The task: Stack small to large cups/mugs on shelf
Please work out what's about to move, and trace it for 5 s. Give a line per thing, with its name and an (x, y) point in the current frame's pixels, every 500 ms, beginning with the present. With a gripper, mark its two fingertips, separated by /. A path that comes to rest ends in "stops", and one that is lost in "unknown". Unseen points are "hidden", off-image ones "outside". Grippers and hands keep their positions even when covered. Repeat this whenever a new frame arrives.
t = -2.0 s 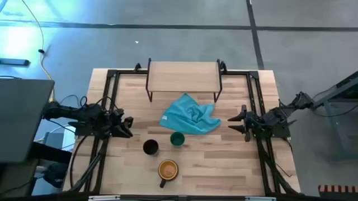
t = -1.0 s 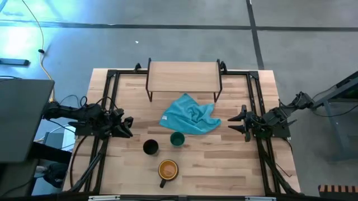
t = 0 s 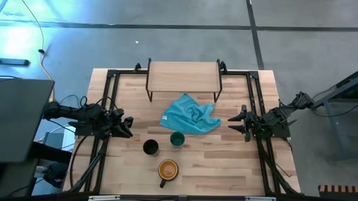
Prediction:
robot's left gripper: (132, 137)/(130, 138) (133, 135)/(131, 137) (134, 133)/(133, 135) (139, 123)/(139, 126) (139, 124)/(138, 126) (138, 125)/(137, 128) (139, 120)/(138, 123) stops
robot's right gripper: (228, 126)/(227, 121) (228, 126)/(227, 121) (228, 126)/(227, 121) (228, 126)/(227, 121) (228, 126)/(227, 121) (228, 125)/(228, 119) (224, 122)/(224, 116) (223, 119)/(223, 114) stops

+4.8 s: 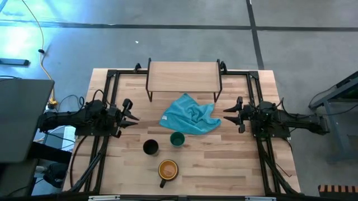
robot's left gripper: (139, 121)/(138, 124) (123, 112)/(121, 115) (117, 111)/(115, 114) (117, 111)/(115, 114) (119, 111)/(117, 113) (132, 111)/(131, 113) (141, 114)/(140, 116) (144, 116)/(143, 118) (147, 114)/(146, 116) (151, 117)/(151, 119) (163, 125)/(163, 128)
robot's right gripper: (223, 117)/(223, 111) (224, 116)/(223, 110) (225, 114)/(224, 110) (225, 107)/(224, 104) (230, 105)/(229, 102) (242, 101)/(239, 96) (231, 102)/(228, 97) (210, 107)/(209, 104) (198, 118)/(198, 115) (193, 118)/(194, 114) (206, 107)/(208, 101)

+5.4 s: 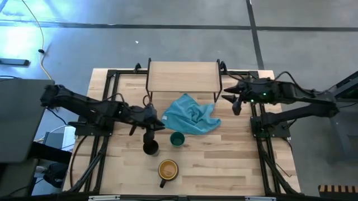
robot's left gripper: (165, 126)/(165, 128) (173, 130)/(173, 132) (177, 132)/(177, 135) (176, 130)/(177, 133) (177, 131)/(177, 134) (178, 131)/(178, 133) (179, 132)/(179, 135) (179, 133)/(179, 135) (180, 131)/(180, 134) (179, 128)/(179, 131) (178, 128)/(178, 131)

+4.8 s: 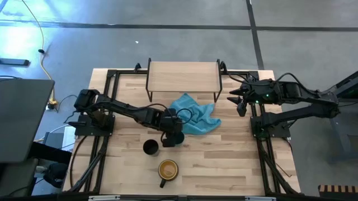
green cup: (177, 140) (177, 139) (177, 138) (177, 138) (177, 138) (178, 138) (180, 135) (178, 115) (173, 92) (166, 75) (164, 71)
robot's left gripper: (178, 129)/(178, 131) (178, 129)/(178, 132) (178, 130)/(178, 133) (178, 130)/(178, 132) (178, 131)/(178, 131) (178, 131)/(178, 131) (180, 128)/(180, 128) (178, 106)/(178, 106) (170, 82)/(170, 82) (162, 65)/(162, 65) (157, 59)/(157, 59)

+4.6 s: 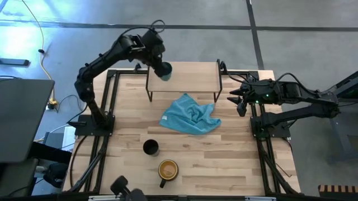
robot's left gripper: (161, 63)/(161, 63) (158, 59)/(158, 59) (158, 62)/(158, 62) (159, 62)/(159, 62) (160, 63)/(160, 63) (160, 62)/(160, 62) (160, 62)/(161, 63) (159, 61)/(162, 64) (159, 61)/(162, 63) (158, 59)/(161, 61) (157, 45)/(160, 47)

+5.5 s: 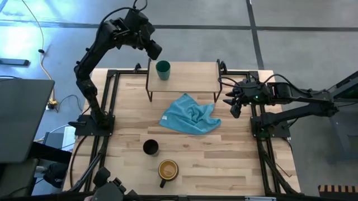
robot's left gripper: (154, 43)/(157, 46) (153, 52)/(155, 54) (155, 68)/(157, 72) (154, 88)/(154, 92) (151, 102)/(150, 108) (148, 120)/(148, 125) (149, 131)/(149, 136) (150, 137)/(150, 141) stops

